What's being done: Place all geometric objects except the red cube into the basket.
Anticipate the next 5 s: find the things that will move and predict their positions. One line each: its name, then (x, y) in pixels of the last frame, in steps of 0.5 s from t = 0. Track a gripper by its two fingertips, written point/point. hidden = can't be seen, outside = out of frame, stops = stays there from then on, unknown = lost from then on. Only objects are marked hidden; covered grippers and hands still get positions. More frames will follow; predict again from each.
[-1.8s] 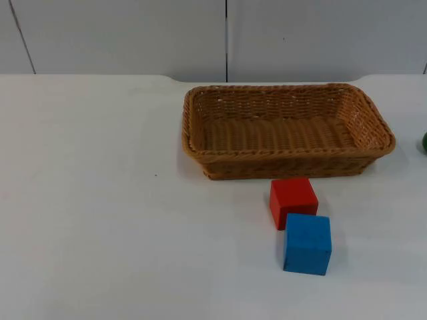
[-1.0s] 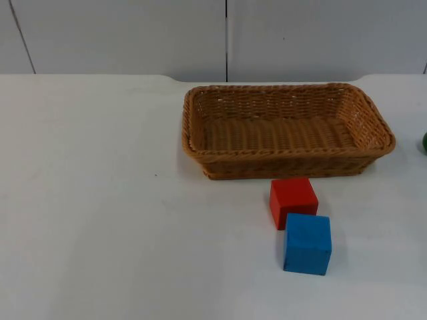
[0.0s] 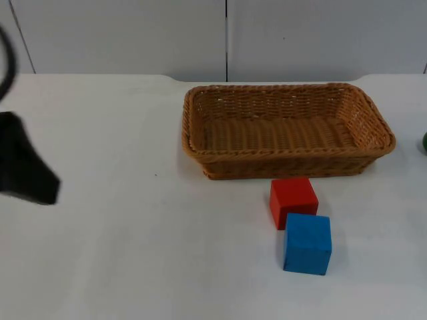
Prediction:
blue cube: (308, 244) (308, 244) (308, 244) (308, 244) (308, 244) (306, 244) (301, 248) (298, 226) (288, 168) (237, 102) (242, 120)
robot's left gripper: outside/(38, 194) (140, 173)/(210, 183) (257, 187)/(329, 195) (256, 226)/(323, 229) (273, 241)/(339, 241) (281, 238)/(346, 239) (282, 252)/(320, 256) (281, 220)/(320, 237) (274, 169)/(308, 191) (218, 83)/(248, 93) (232, 114)/(257, 126)

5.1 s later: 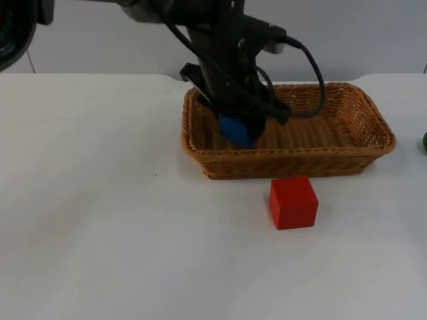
robot's left gripper: (232, 122)/(256, 133) (227, 128)/(264, 144) (209, 73)/(254, 88) (182, 115)/(230, 130) (46, 145)/(103, 153) outside/(0, 186) outside outside/(3, 213) outside/(3, 219) outside/(5, 218) outside/(5, 218)
robot's right gripper: outside outside outside outside outside outside outside outside outside (414, 124)/outside (413, 133)/outside

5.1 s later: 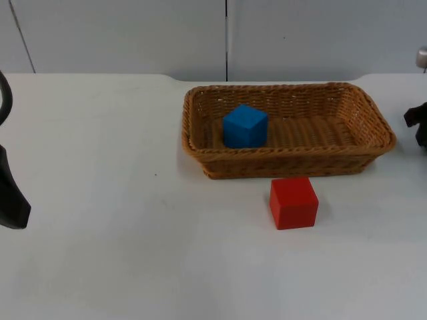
green ball: hidden hidden hidden hidden (327, 99) (328, 115) (330, 131) stops
robot's left gripper: outside/(5, 218) outside/(6, 217) outside/(7, 217) outside/(7, 217) outside/(7, 217) outside/(7, 218) outside/(8, 218) outside/(16, 201) outside outside outside
robot's right gripper: (418, 137)/outside outside outside (334, 60)/(358, 53) (302, 103)/(323, 96) (293, 122)/(324, 112) outside outside outside outside outside

